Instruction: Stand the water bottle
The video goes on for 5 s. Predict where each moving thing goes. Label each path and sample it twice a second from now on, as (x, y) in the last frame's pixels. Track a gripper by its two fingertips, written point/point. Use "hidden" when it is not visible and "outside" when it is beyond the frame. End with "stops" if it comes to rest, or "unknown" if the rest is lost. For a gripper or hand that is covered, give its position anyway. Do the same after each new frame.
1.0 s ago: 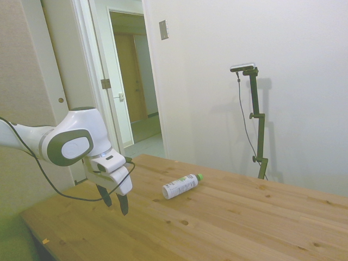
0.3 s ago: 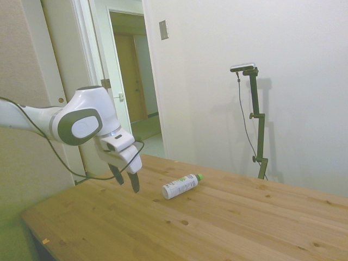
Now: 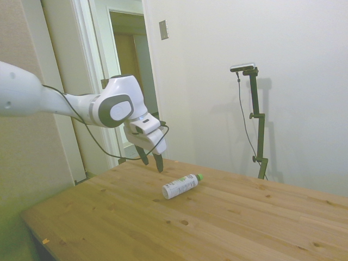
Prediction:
white water bottle with green cap: (182, 186) (182, 186) (182, 186) (182, 186) (182, 186) (182, 186) (182, 184) (184, 175) (186, 166) (188, 160) (182, 164)
gripper: (161, 170)/(148, 163) (193, 165)/(181, 158) (200, 166)/(189, 159) (205, 178)/(195, 171) (203, 181)/(192, 175) (202, 181)/(192, 175) (199, 180)/(194, 178) (200, 172)/(198, 170) (200, 142)/(197, 141) (192, 140)/(189, 140) (183, 144)/(181, 143)

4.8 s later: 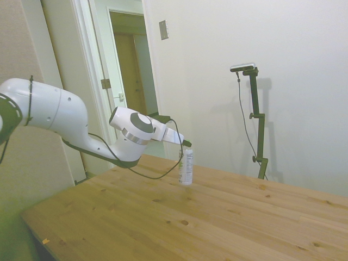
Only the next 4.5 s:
white water bottle with green cap: (186, 164) (176, 165) (176, 168) (178, 170) (180, 172) (181, 173) stops
gripper: (189, 143)/(186, 143) (177, 144)/(175, 144) (177, 148)/(174, 147) (182, 152)/(179, 151) (184, 153)/(181, 152) (185, 157)/(180, 154) (179, 152)/(170, 147) (163, 147)/(153, 142) (153, 157)/(141, 152) (153, 168)/(139, 164)

